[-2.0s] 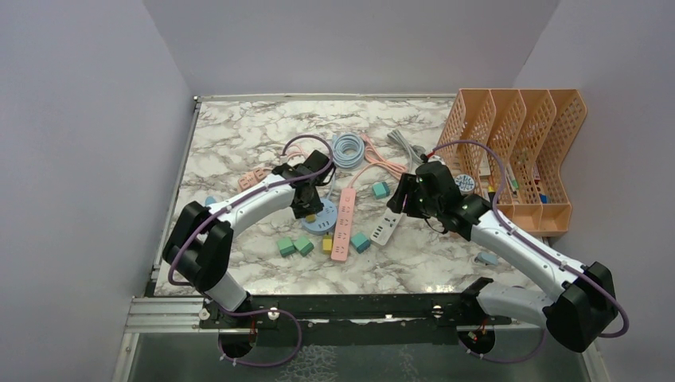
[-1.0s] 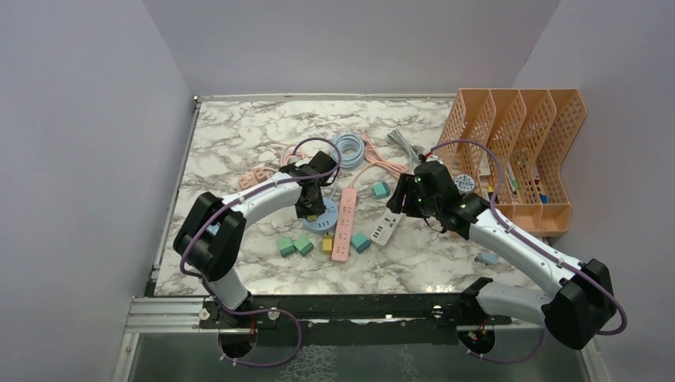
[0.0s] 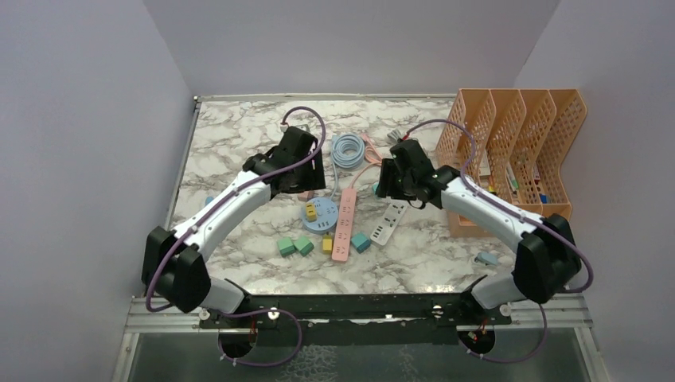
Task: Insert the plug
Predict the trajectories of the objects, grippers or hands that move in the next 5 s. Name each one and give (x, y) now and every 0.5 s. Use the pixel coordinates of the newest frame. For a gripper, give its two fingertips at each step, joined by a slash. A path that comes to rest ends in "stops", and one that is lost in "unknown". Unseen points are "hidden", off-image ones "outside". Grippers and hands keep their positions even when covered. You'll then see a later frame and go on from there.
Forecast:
teal plug adapter: (381, 190) (381, 190) (381, 190) hidden (348, 175) (349, 174) (349, 174) (349, 173) (347, 181) hidden hidden
robot's left gripper: (300, 186)/(323, 184) (296, 183)/(322, 180) (286, 169)/(312, 165) (300, 167)/(323, 169) (321, 159)/(339, 173) (344, 166)/(353, 191) (350, 167)/(358, 190) (352, 169)/(358, 184) (347, 178)/(352, 193) stops
robot's right gripper: (377, 191)/(394, 193) (370, 190)/(392, 187) (374, 194)/(388, 189) (351, 186)/(364, 183) (338, 183)/(346, 185) (346, 176)/(348, 180) (346, 177)/(348, 185) (347, 177)/(349, 186) (353, 171)/(366, 173) (342, 187)/(356, 187) (343, 187)/(350, 187)

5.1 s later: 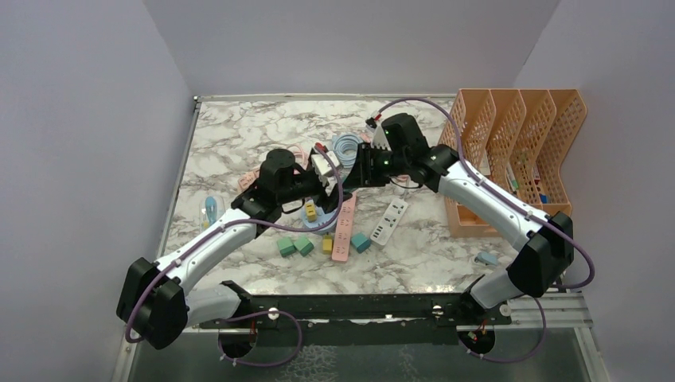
robot's left gripper: (340, 171)/(352, 194) (301, 164)/(328, 173) (268, 150)/(301, 153) (263, 151)/(297, 153) (257, 146)/(292, 147) (253, 139)/(289, 140) (243, 129)/(281, 128) (244, 130)/(283, 129) (241, 126)/(280, 123) (246, 140)/(284, 135) (280, 187)/(309, 183)
robot's right gripper: (344, 186)/(351, 186) (341, 196)/(348, 196) (329, 207)/(337, 206) (327, 206)/(335, 205) (329, 208)/(336, 206) (326, 209)/(334, 207) (327, 209)/(335, 207) (327, 211)/(335, 208) (325, 207)/(333, 205) (331, 201)/(349, 199) (355, 199)/(371, 200)

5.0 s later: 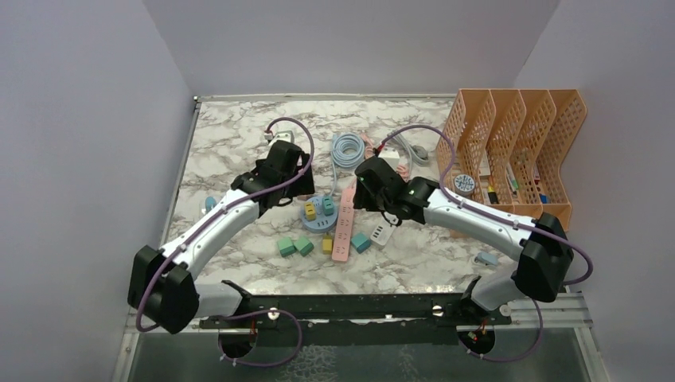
pink plug adapter: (305, 193) hidden hidden hidden hidden (361, 180) (364, 184) (366, 162) (369, 132) (372, 124) (376, 147)
robot's left gripper: (280, 186)/(309, 183) (293, 192)/(316, 191) (295, 194)/(315, 193) (297, 187)/(312, 187) (309, 164)/(324, 166) (350, 172)/(360, 183) (361, 172)/(368, 186) (354, 153)/(375, 175) (366, 131)/(379, 140) (374, 129)/(376, 132) (378, 144)/(380, 151)
robot's right gripper: (355, 199)/(371, 200) (359, 196)/(375, 197) (363, 195)/(378, 194) (367, 193)/(382, 192) (367, 170)/(381, 170) (360, 161)/(372, 160) (358, 176)/(362, 176) (363, 158)/(367, 157) (370, 122)/(372, 119) (371, 125)/(371, 121) (374, 141)/(377, 129)

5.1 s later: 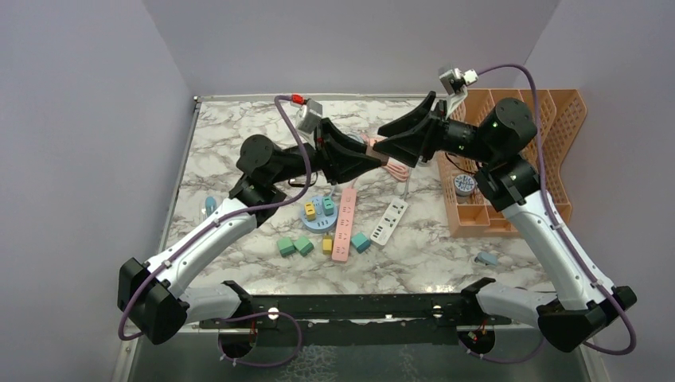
pink plug adapter: (377, 151) (382, 159) (377, 166) (373, 175) (373, 176) (370, 175) (363, 180) (342, 201) (344, 203) stops
robot's left gripper: (378, 150)/(380, 158) (378, 156)/(380, 166) (377, 167)/(378, 177) (375, 177)/(374, 187) (373, 180)/(373, 190) (353, 153)/(364, 180) (297, 144)/(326, 154) (280, 140)/(311, 145) (267, 139)/(301, 142) stops
robot's right gripper: (375, 144)/(378, 130) (383, 171)/(385, 152) (376, 178)/(377, 160) (370, 185)/(371, 173) (370, 186)/(371, 178) (370, 176)/(373, 169) (361, 175)/(367, 174) (338, 196)/(345, 196) (347, 199)/(354, 200) stops

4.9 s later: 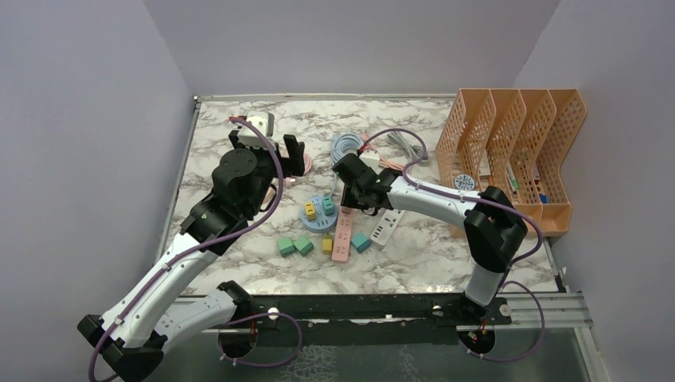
robot's right gripper: (344, 202)/(352, 203) (345, 201)/(352, 202) (350, 200)/(357, 202) (350, 201)/(357, 202) (350, 205)/(358, 206) (349, 206)/(357, 207) (350, 198)/(358, 200) (350, 193)/(358, 195) (351, 187)/(369, 191) (345, 191)/(362, 193) (345, 194)/(356, 195)

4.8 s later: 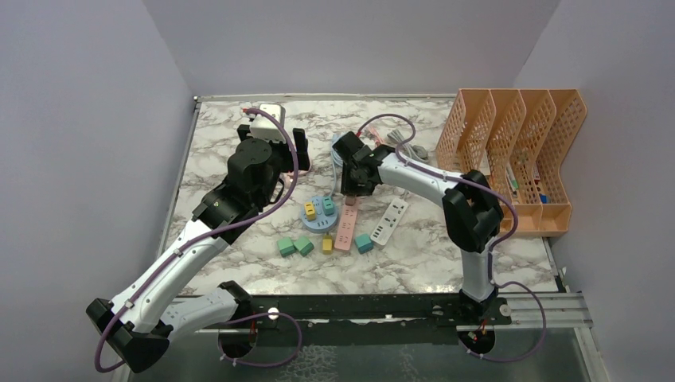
teal plug adapter: (364, 244) (364, 244) (364, 244) (364, 244) (364, 244) (364, 244) (364, 244) hidden hidden (363, 202) (364, 200)
robot's left gripper: (272, 137)/(306, 139) (271, 136)/(304, 139) (268, 139)/(302, 143) (268, 140)/(302, 143) (269, 138)/(303, 141) (277, 137)/(310, 140) (280, 138)/(313, 141) (280, 138)/(313, 141) (275, 141)/(309, 143) (305, 175)/(333, 184) (342, 194)/(362, 198)
robot's right gripper: (345, 194)/(357, 195) (348, 197)/(355, 198) (347, 201)/(355, 202) (344, 195)/(353, 196) (343, 182)/(361, 183) (357, 228)/(370, 225) (358, 245)/(374, 241) (358, 250)/(373, 246) (356, 240)/(369, 235) (359, 223)/(372, 217) (360, 206)/(372, 197)

